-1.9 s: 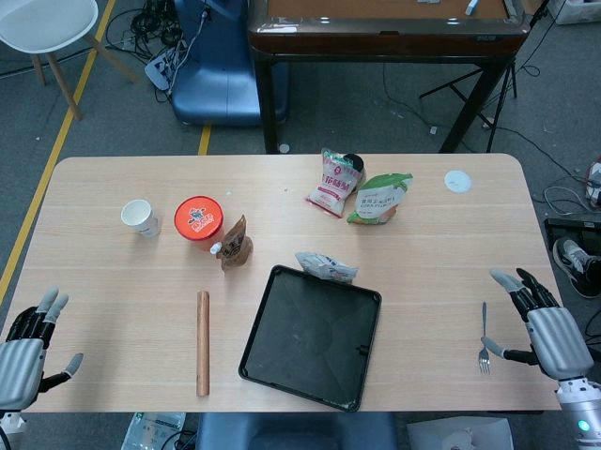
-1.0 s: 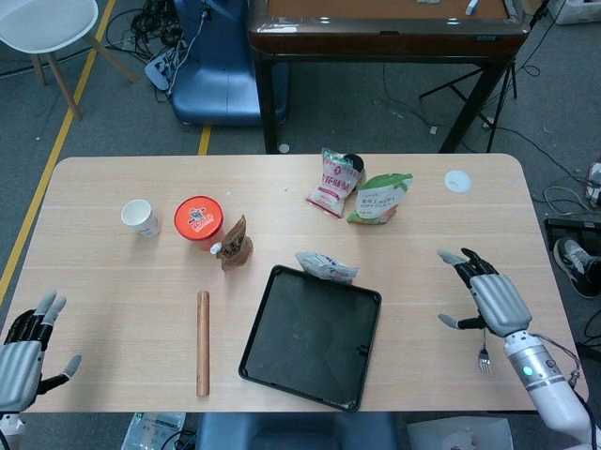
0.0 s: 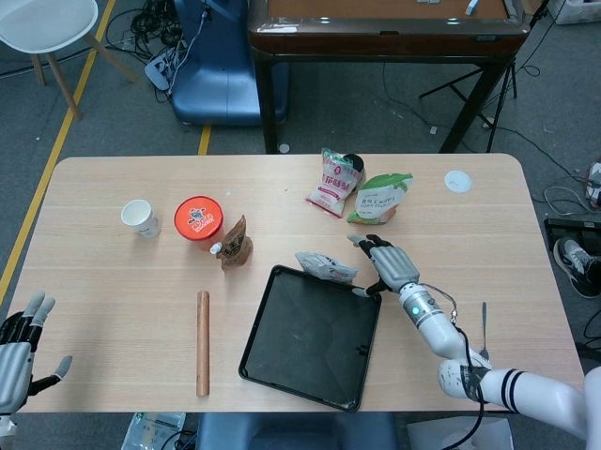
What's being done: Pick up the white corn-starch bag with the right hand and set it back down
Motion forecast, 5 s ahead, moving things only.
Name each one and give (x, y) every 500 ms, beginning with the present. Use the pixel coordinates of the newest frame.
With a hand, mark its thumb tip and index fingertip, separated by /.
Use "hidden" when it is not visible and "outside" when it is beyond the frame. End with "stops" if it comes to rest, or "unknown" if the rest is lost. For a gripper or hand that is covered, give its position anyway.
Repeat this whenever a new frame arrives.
white corn-starch bag: (327, 267) (327, 267) (327, 266) (326, 257) (326, 246) (333, 257) (343, 267) (354, 275) (356, 278) (352, 276) (349, 272)
right robot hand: (353, 291)/(347, 236) (336, 287)/(331, 235) (335, 281)/(329, 236) (333, 274)/(326, 233) (332, 264)/(328, 236) (347, 267)/(339, 246) (358, 272)/(349, 257) (359, 279)/(352, 268) (357, 279)/(347, 271) (353, 274)/(343, 269) (351, 270)/(341, 264)

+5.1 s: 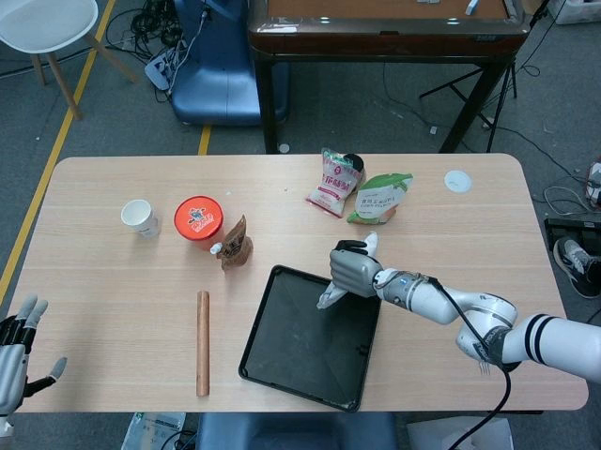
white corn-starch bag: (349, 271) (355, 265) (348, 268) (347, 267) (352, 259) (363, 244) (355, 247) (350, 263) (356, 272) (360, 277) (357, 281)
left robot hand: (66, 358)/(47, 302) (65, 361)/(47, 304) (63, 360)/(43, 303) (71, 356)/(53, 299) (73, 356)/(56, 299) (74, 357)/(58, 299) (76, 357)/(61, 300) (78, 357)/(63, 300) stops
right robot hand: (351, 269)/(341, 263) (356, 263)/(347, 258) (350, 269)/(338, 261) (356, 271)/(349, 260) (366, 266)/(358, 249) (371, 262)/(371, 245) (362, 264)/(369, 248) (359, 279)/(363, 258) (363, 287)/(365, 264) (368, 291)/(361, 248) (378, 302)/(377, 246)

